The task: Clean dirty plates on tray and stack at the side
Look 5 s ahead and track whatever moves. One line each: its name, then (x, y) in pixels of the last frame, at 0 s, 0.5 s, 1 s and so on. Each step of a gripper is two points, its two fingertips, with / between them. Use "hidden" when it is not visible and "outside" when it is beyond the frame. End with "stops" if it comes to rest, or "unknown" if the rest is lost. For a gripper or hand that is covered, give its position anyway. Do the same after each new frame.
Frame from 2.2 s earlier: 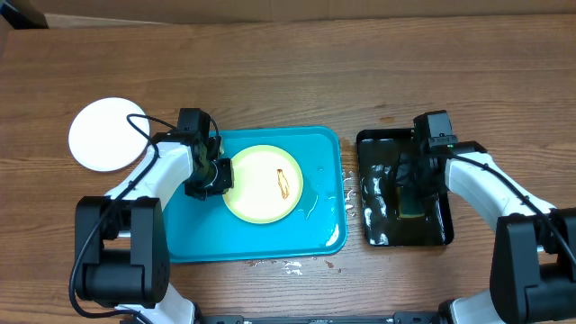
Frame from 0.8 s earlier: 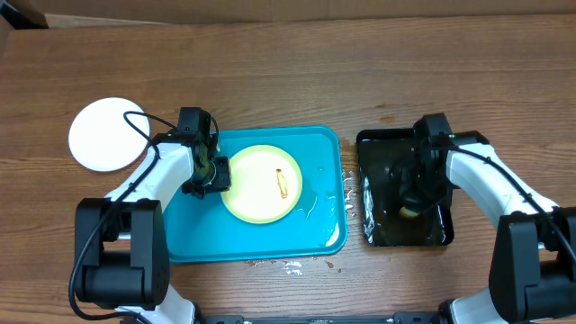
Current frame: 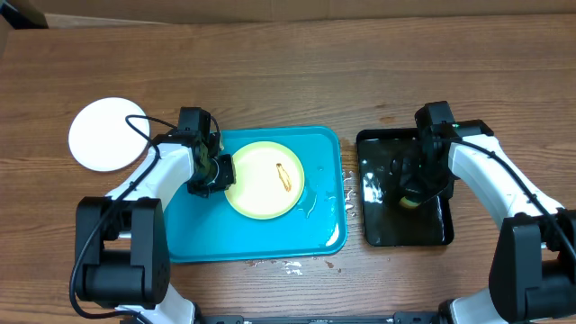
yellow plate: (265, 180) (268, 182) (272, 185) (278, 187) (286, 189) stops
green and yellow sponge: (410, 191) (411, 191) (412, 192) (368, 188) (313, 183) (305, 183) (305, 183) (304, 185) (303, 188) (298, 184) (300, 177)
robot's left gripper: (227, 184)/(228, 184) (232, 194)/(233, 193) (234, 193)/(234, 193) (249, 192)/(250, 192) stops
robot's right gripper: (412, 194)/(412, 194) (412, 199)/(413, 199) (413, 202)/(413, 202) (375, 164)/(375, 165) (304, 174)/(305, 174) (315, 176)/(315, 175) (301, 176)/(318, 167) (311, 178)/(312, 178) (302, 186)/(303, 186) (287, 177)/(287, 177) (308, 186)/(308, 186)

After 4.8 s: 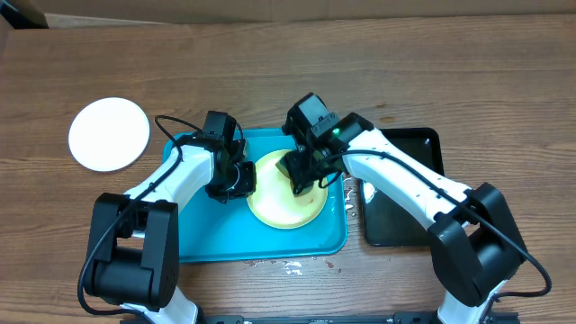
yellow plate: (287, 189) (287, 189) (287, 189) (287, 189) (287, 189) (287, 189) (287, 189) (287, 189) (284, 184) (280, 175) (277, 162)
green and yellow sponge: (296, 173) (306, 183) (303, 189) (284, 193) (280, 184) (270, 195) (272, 204) (291, 177) (339, 172) (397, 181) (413, 190)
robot's left gripper: (250, 193)/(250, 192) (250, 192)/(250, 192) (250, 192)/(250, 192) (250, 193)/(250, 192) (250, 193)/(250, 192) (250, 193)/(250, 193) (250, 193)/(250, 192) (250, 193)/(250, 193) (250, 192)/(250, 192) (239, 168)/(239, 168) (248, 158)/(248, 158)
robot's right gripper: (298, 175)/(298, 175) (314, 185)/(314, 185) (308, 193)/(308, 193) (284, 195)/(284, 195) (285, 184)/(285, 184) (272, 196)/(272, 196) (276, 206)/(276, 206) (303, 173)/(303, 173) (351, 173)/(351, 173) (410, 183)/(410, 183) (418, 184)/(426, 187)

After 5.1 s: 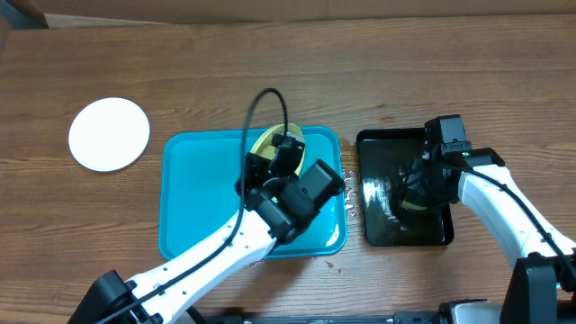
yellow plate: (276, 159) (273, 149) (271, 143) (257, 142) (152, 124) (105, 127) (109, 134) stops
green and yellow sponge: (414, 192) (414, 191) (413, 190) (411, 188) (412, 189) (413, 189) (413, 190) (412, 194) (411, 202) stops
robot's left gripper: (248, 156)/(248, 156) (248, 146)/(248, 146) (248, 143)/(248, 143) (228, 139)/(228, 139) (96, 143)/(97, 143) (72, 151)/(72, 151) (66, 167)/(85, 134) (151, 135)/(160, 116) (192, 158)/(207, 140) (190, 168)/(208, 152) (188, 170)/(208, 154)
robot's right gripper: (417, 184)/(427, 188) (408, 190)/(439, 200) (405, 192)/(435, 204) (396, 197)/(422, 207) (399, 203)/(415, 209) (399, 206)/(416, 212) (398, 205)/(417, 213) (404, 210)/(411, 213) (396, 208)/(426, 217) (408, 205)/(418, 209) (391, 195)/(418, 203)

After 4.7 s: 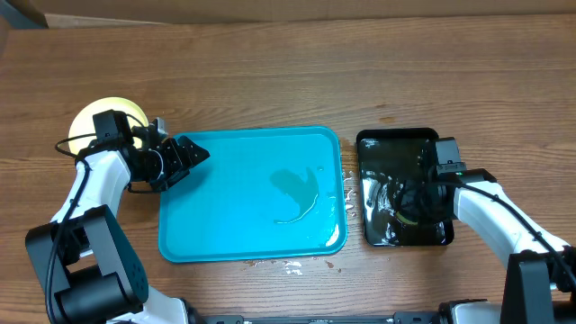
robot's left gripper: (189, 170)/(208, 154) (187, 171)/(207, 154) (186, 171)/(207, 154) (189, 168)/(209, 153) (169, 142)/(200, 129) stops
robot's right gripper: (408, 206)/(411, 207) (397, 195)/(426, 203) (403, 185)/(421, 190) (397, 157)/(428, 165) (396, 131)/(439, 142) (396, 131)/(439, 142) (401, 124)/(446, 135) (475, 92)/(544, 90) (465, 173)/(532, 157) (425, 183)/(480, 166) (409, 187)/(455, 179)

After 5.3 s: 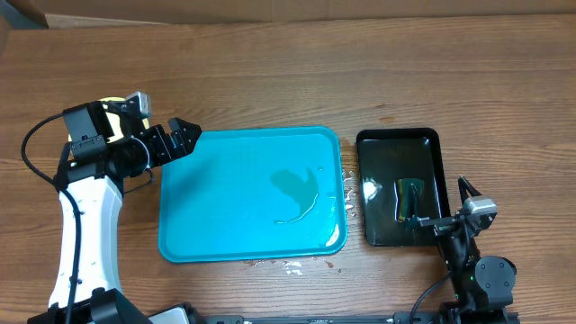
robot's left gripper: (167, 142)/(199, 129) (167, 142)/(199, 129) (167, 142)/(199, 129) (170, 141)/(204, 129) (176, 128)/(226, 135) (148, 173)/(205, 181) (130, 176)/(188, 179) (158, 189)/(205, 186) (165, 191)/(213, 192) stops

